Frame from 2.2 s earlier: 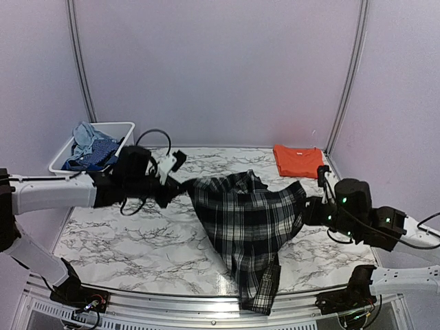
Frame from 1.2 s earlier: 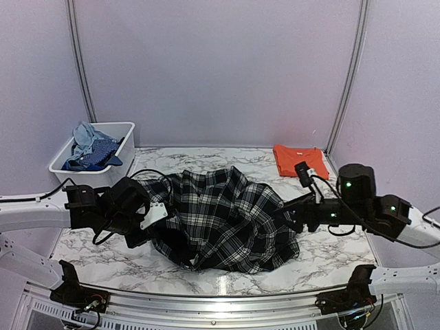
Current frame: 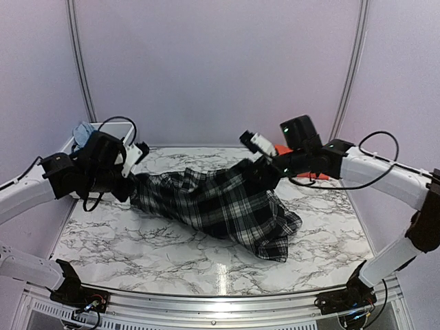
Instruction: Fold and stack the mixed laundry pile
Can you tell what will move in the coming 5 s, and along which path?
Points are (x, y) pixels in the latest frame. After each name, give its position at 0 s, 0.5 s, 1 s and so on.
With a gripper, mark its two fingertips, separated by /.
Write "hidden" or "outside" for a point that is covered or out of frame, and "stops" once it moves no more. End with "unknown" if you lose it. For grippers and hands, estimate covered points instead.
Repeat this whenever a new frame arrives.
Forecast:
black plaid pleated skirt: (225, 206) (230, 131) (221, 156) (225, 113) (223, 181) (221, 205) (221, 205) (221, 205) (221, 204) (220, 208) (219, 213)
robot's left gripper: (136, 181)/(136, 181) (139, 99)/(139, 99) (141, 89)/(141, 89) (160, 78)/(160, 78) (126, 186)/(146, 204) (155, 199)/(173, 208) (179, 230)/(193, 238) (193, 235)/(205, 242) (200, 231)/(200, 231) (195, 236)/(195, 236) (190, 237)/(190, 237)
robot's right gripper: (244, 176)/(244, 176) (280, 78)/(280, 78) (278, 85)/(278, 85) (263, 72)/(263, 72) (266, 205)/(278, 186) (252, 213)/(261, 208) (253, 237)/(264, 231) (252, 241)/(262, 235) (261, 227)/(261, 227) (260, 247)/(260, 247) (256, 241)/(256, 241)

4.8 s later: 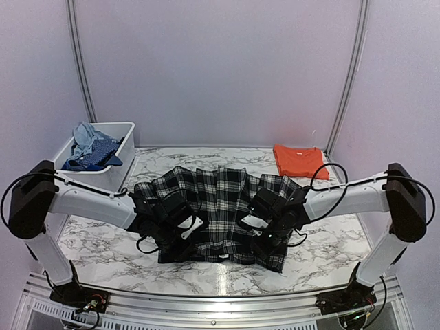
black plaid pleated skirt: (219, 214) (220, 209) (214, 211) (210, 217) (211, 212) (213, 206) (214, 204) (214, 213) (223, 224) (227, 227) (227, 227)
robot's left gripper: (190, 254)/(190, 254) (189, 209)/(189, 209) (177, 247)/(177, 247) (172, 232)/(172, 232) (166, 252)/(166, 252) (163, 225)/(177, 234) (157, 216)/(180, 220) (144, 228)/(168, 233) (153, 202)/(177, 210) (174, 205)/(195, 212) (156, 220)/(178, 227)
robot's right gripper: (255, 254)/(255, 254) (247, 216)/(247, 216) (246, 256)/(246, 256) (243, 244)/(243, 244) (230, 274)/(230, 274) (236, 255)/(240, 250) (240, 230)/(247, 228) (240, 260)/(248, 259) (224, 215)/(231, 214) (235, 194)/(239, 193) (267, 200)/(275, 199)

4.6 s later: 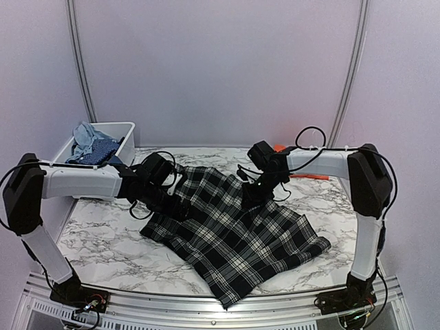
black plaid pleated skirt: (227, 227) (227, 227) (227, 227) (227, 226) (226, 224) (225, 223) (216, 208) stops
robot's left gripper: (170, 209)/(192, 216) (154, 219)/(176, 226) (164, 202)/(186, 208) (159, 207)/(182, 214) (157, 209)/(178, 215) (161, 213)/(176, 218) (155, 194)/(173, 197) (184, 213)/(199, 226) (203, 256)/(215, 272) (209, 257)/(222, 273) (213, 261)/(223, 276)
robot's right gripper: (243, 205)/(246, 205) (266, 188)/(276, 187) (269, 211)/(275, 211) (247, 196)/(254, 195) (250, 179)/(262, 178) (273, 233)/(282, 234) (251, 218)/(261, 218) (281, 204)/(294, 210) (292, 236)/(306, 248) (288, 223)/(300, 235) (286, 222)/(288, 224)

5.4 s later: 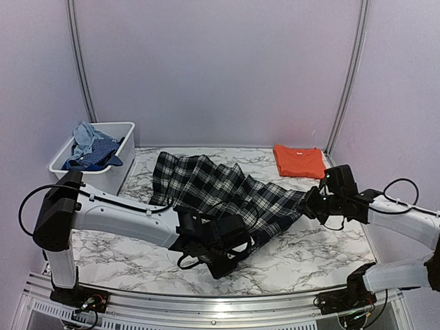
black plaid pleated skirt: (217, 208) (222, 215) (227, 223) (236, 230) (240, 231) (240, 227) (237, 224) (234, 222) stops
robot's left gripper: (229, 266)/(230, 267) (255, 273)/(256, 275) (203, 247)/(204, 247) (198, 253)/(199, 253) (208, 257)/(208, 258) (191, 250)/(192, 251) (181, 254)/(182, 255) (182, 254)/(183, 254) (176, 253)/(181, 254) (164, 211)/(184, 214) (202, 204)/(214, 205)
robot's right gripper: (298, 206)/(298, 206) (317, 195)/(317, 195) (254, 173)/(254, 173) (246, 205)/(246, 205) (270, 192)/(270, 192) (245, 163)/(245, 163) (220, 173)/(220, 173) (215, 169)/(215, 169) (200, 166)/(209, 171) (248, 153)/(259, 159) (258, 209)/(265, 212)

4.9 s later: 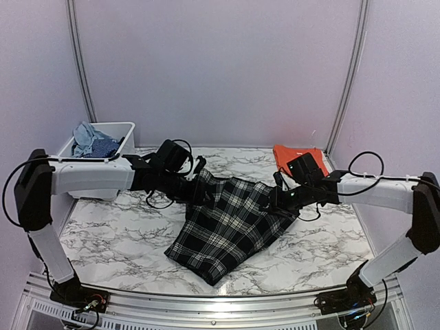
black plaid pleated skirt: (232, 222) (219, 215) (221, 211) stops
robot's left gripper: (200, 200)/(213, 201) (179, 216)/(188, 215) (162, 181)/(181, 178) (184, 234)/(198, 230) (177, 236)/(191, 233) (172, 233)/(185, 229) (173, 241)/(184, 236) (174, 241)/(182, 238) (175, 236)/(183, 234) (178, 243)/(184, 242) (182, 238)/(183, 238)
robot's right gripper: (260, 208)/(268, 211) (245, 199)/(250, 201) (232, 163)/(243, 165) (210, 237)/(219, 242) (218, 230)/(226, 234) (219, 226)/(224, 227) (220, 247)/(222, 247) (213, 253)/(215, 253) (213, 253)/(215, 253) (213, 253)/(215, 253) (213, 249)/(217, 250)

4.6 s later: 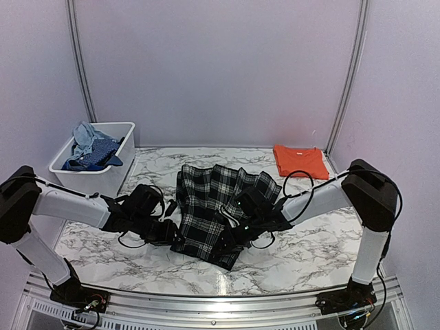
black plaid pleated skirt: (221, 211) (220, 209) (223, 210) (228, 214) (230, 215) (230, 215) (230, 215) (230, 216) (226, 221) (217, 233) (214, 241)
robot's left gripper: (179, 242)/(185, 242) (180, 234)/(181, 234) (174, 238)/(175, 238) (158, 227)/(177, 225) (158, 219)/(178, 228) (186, 243)/(196, 272) (218, 257)/(221, 278) (228, 262)/(228, 263) (223, 267)/(223, 267) (221, 260)/(221, 260) (213, 247)/(213, 247)
robot's right gripper: (213, 253)/(215, 253) (213, 246)/(219, 246) (210, 249)/(216, 249) (223, 251)/(227, 251) (236, 243)/(241, 243) (224, 242)/(230, 242) (222, 244)/(226, 244) (221, 244)/(225, 245) (221, 221)/(226, 222) (210, 241)/(214, 241) (209, 272)/(214, 270)

